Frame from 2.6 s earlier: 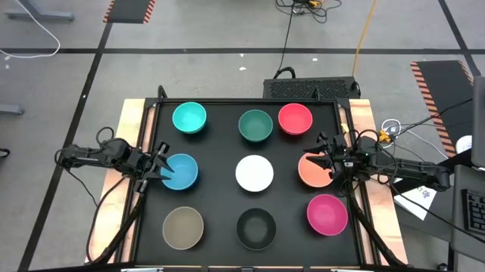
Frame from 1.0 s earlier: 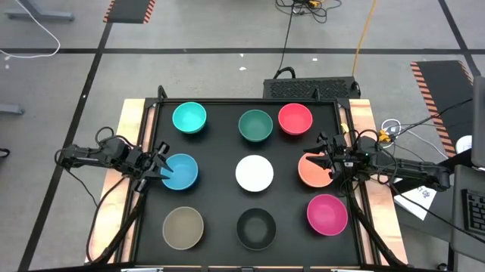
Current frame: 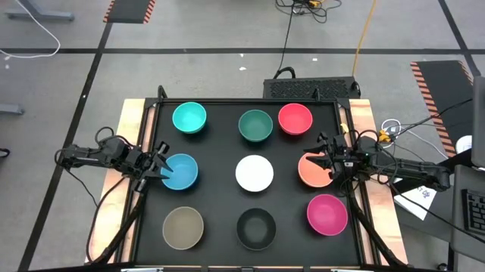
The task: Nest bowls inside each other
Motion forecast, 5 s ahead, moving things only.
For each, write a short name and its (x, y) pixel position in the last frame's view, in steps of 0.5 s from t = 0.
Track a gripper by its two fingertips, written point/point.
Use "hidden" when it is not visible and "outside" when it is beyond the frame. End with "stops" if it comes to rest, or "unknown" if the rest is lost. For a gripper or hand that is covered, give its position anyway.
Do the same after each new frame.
right gripper: (303, 150)/(305, 157) (305, 152)/(307, 160) (306, 152)/(309, 162) (308, 150)/(309, 159) (308, 146)/(309, 154) (308, 126)/(307, 133) (309, 108)/(306, 114) (311, 102)/(310, 108) (311, 100)/(313, 107) (309, 102)/(313, 109) (307, 104)/(312, 111)

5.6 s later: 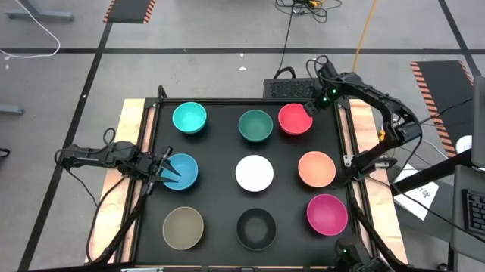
red bowl: (295, 119) (295, 119) (295, 119) (294, 120) (293, 121) (289, 114) (282, 116) (274, 128) (268, 138) stops
left gripper: (178, 182)/(181, 176) (178, 182)/(181, 176) (179, 183)/(182, 177) (179, 183)/(182, 177) (179, 183)/(182, 177) (179, 183)/(182, 177) (179, 181)/(182, 175) (181, 176)/(183, 170) (185, 166)/(186, 160) (195, 149)/(195, 143) (214, 142)/(214, 135)
right gripper: (306, 106)/(312, 112) (305, 109)/(313, 112) (303, 114)/(312, 115) (304, 115)/(310, 115) (305, 115)/(308, 114) (301, 107)/(304, 107) (294, 108)/(297, 108) (284, 120)/(287, 119) (277, 127)/(280, 127) stops

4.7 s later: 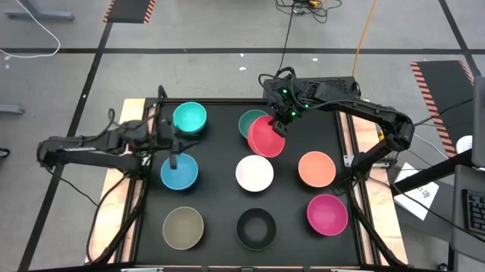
red bowl: (266, 137) (268, 136) (267, 142) (264, 154) (262, 162) (260, 164) (258, 165) (258, 165) (257, 167) stops
left gripper: (200, 142)/(200, 136) (223, 141)/(224, 134) (222, 136)/(223, 129) (217, 134)/(217, 127) (214, 133)/(214, 126) (213, 133)/(214, 127) stops
right gripper: (275, 126)/(278, 125) (276, 125)/(279, 124) (274, 130)/(277, 129) (269, 142)/(272, 140) (265, 150)/(268, 148) (262, 152)/(264, 150) (261, 153)/(263, 150) (260, 153)/(262, 151) (259, 154)/(262, 152) (258, 156)/(261, 153) (257, 158)/(260, 156)

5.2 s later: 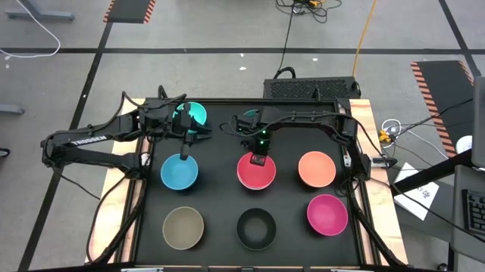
left gripper: (212, 137)/(213, 131) (212, 138)/(213, 132) (212, 141)/(213, 134) (212, 143)/(212, 137) (211, 145)/(212, 139) stops
right gripper: (258, 159)/(260, 156) (257, 160)/(259, 158) (256, 161)/(259, 159) (256, 163)/(258, 160) (255, 163)/(257, 159) (254, 163)/(256, 155) (253, 163)/(255, 153) (252, 161)/(254, 151) (252, 159)/(254, 149) stops

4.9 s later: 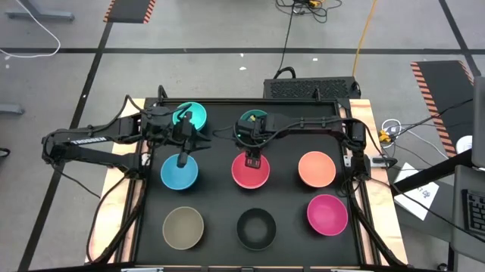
left gripper: (211, 147)/(211, 141) (210, 148)/(211, 142) (210, 150)/(211, 144) (210, 150)/(211, 144) (210, 150)/(211, 144) (210, 149)/(211, 143) (211, 149)/(211, 142) (210, 150)/(211, 144) (210, 128)/(210, 122) (190, 112)/(187, 107) (183, 112)/(186, 104)
right gripper: (252, 156)/(255, 146) (253, 158)/(255, 147) (253, 159)/(255, 149) (252, 154)/(254, 144) (255, 147)/(258, 138) (266, 145)/(268, 136) (279, 138)/(280, 131) (289, 141)/(292, 136) (295, 143)/(297, 139) stops

